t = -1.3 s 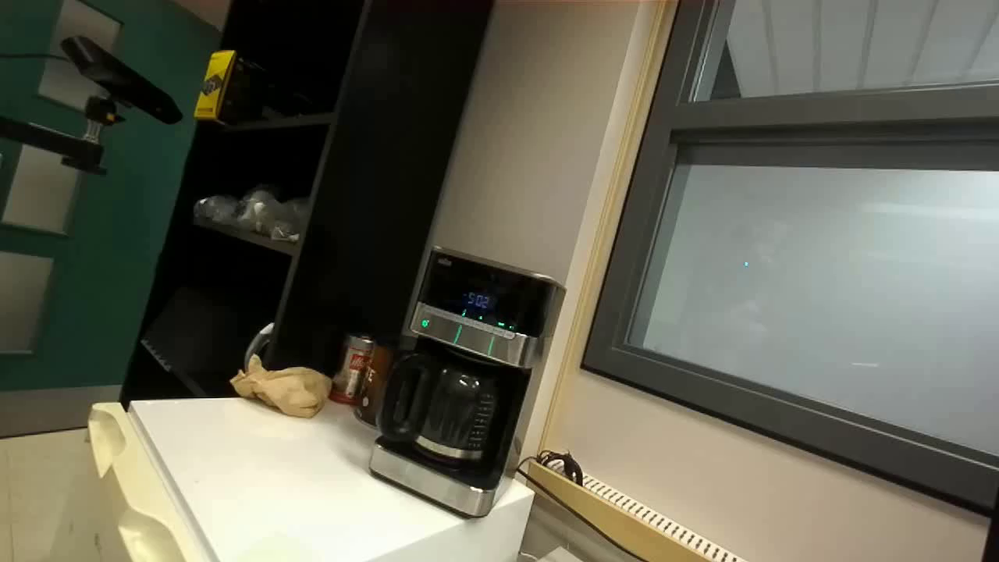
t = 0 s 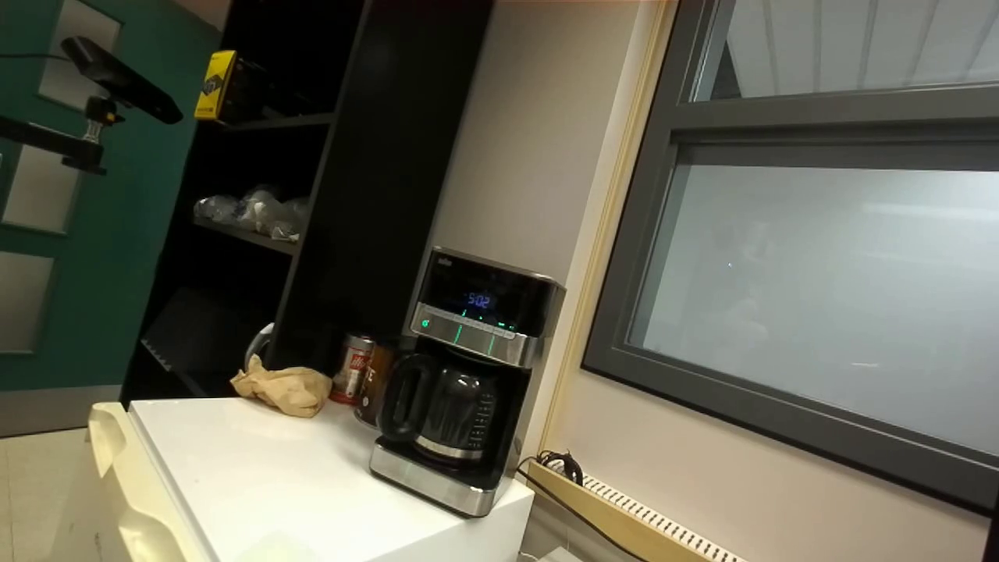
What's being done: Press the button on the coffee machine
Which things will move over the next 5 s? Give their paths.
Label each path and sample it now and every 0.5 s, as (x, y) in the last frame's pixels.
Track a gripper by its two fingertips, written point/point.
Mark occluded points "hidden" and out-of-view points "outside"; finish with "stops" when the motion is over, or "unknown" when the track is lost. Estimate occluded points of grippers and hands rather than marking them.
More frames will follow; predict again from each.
gripper: outside (341, 59)/(262, 61) (438, 161)/(393, 164) (467, 220)/(466, 220) (487, 264)/(486, 264) (490, 298)/(489, 298) (494, 315)/(493, 315) (498, 328)/(497, 328) (502, 338)/(502, 338) stops

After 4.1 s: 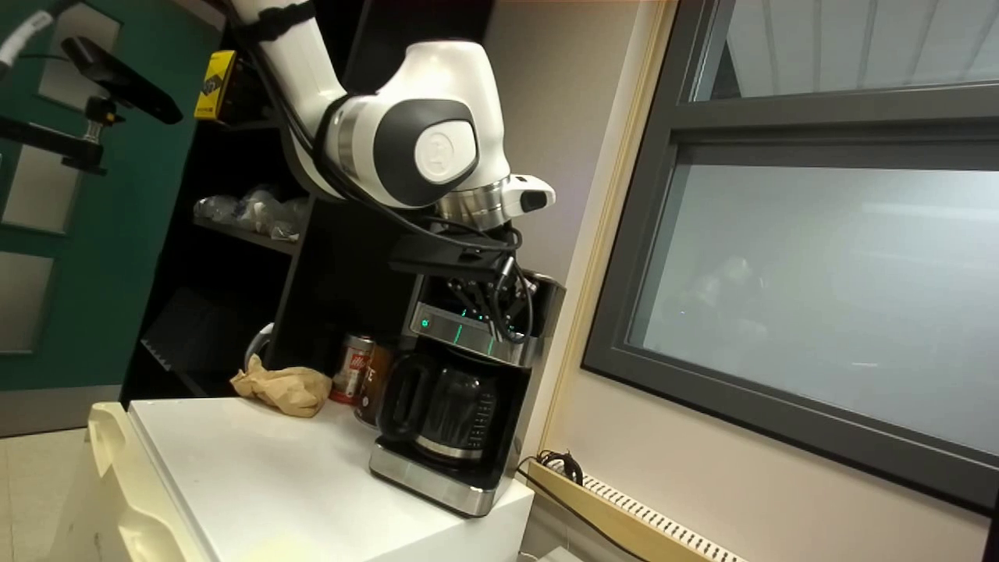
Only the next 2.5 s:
gripper: (502, 338)/(502, 338) (504, 339)/(503, 338) (501, 337)/(500, 336) (476, 299)/(475, 299) (455, 280)/(455, 280) (443, 265)/(443, 265)

